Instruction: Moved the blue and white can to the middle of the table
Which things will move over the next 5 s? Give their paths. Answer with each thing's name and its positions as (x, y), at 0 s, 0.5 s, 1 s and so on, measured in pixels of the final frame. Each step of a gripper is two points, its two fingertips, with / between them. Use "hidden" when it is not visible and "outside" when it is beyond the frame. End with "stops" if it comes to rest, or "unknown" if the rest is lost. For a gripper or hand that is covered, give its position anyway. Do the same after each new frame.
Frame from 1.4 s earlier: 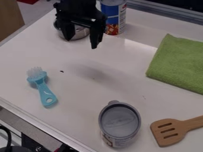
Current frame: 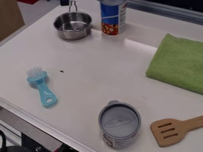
blue and white can: (113, 15) (113, 15) (113, 15) (113, 15) (113, 15) (113, 19) (111, 27) (109, 35) (103, 50) (98, 63) (96, 67)
black robot gripper: outside outside outside outside outside (105, 10)/(128, 15) (103, 19)/(126, 25) (101, 29)/(125, 35) (96, 42)/(121, 50) (93, 55)/(118, 64) (95, 52)/(120, 60)

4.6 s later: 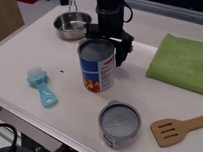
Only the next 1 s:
black robot gripper: (93, 58)/(118, 66) (96, 48)/(121, 56) (105, 34)/(130, 43)

